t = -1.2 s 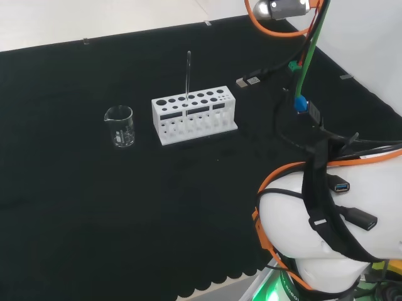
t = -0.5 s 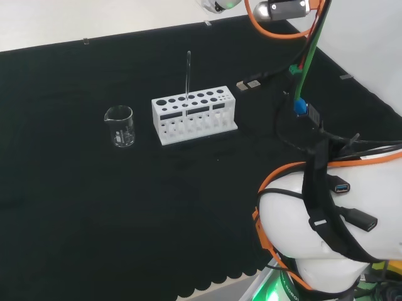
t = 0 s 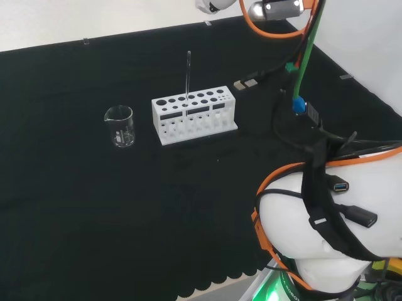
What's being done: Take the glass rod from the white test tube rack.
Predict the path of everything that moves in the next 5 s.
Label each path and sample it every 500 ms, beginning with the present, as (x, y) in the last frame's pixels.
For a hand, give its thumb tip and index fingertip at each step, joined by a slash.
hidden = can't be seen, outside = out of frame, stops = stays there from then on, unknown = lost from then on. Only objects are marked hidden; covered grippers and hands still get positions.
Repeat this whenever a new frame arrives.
black and white robot hand: (200, 6)/(195, 0) (194, 5)/(189, 0) (184, 5)/(178, 0) (177, 11)/(172, 0) (171, 19)/(168, 0) (174, 26)/(171, 7) (179, 31)/(178, 16) (180, 35)/(180, 23) (179, 46)/(179, 34) (180, 50)/(180, 41) (180, 56)/(180, 47)

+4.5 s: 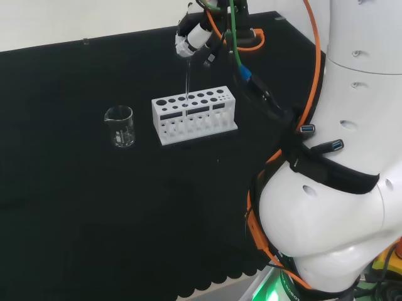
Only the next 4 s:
clear glass rod: (188, 87) (188, 87) (188, 87) (188, 87) (188, 85) (189, 82) (189, 76) (188, 61) (184, 51)
black and white robot hand: (180, 50)/(180, 41) (180, 56)/(180, 47) (182, 60)/(181, 53) (185, 65)/(183, 58) (186, 69)/(184, 62) (188, 69)/(185, 61) (189, 65)/(186, 57) (187, 48)/(183, 39) (181, 36)/(178, 28)

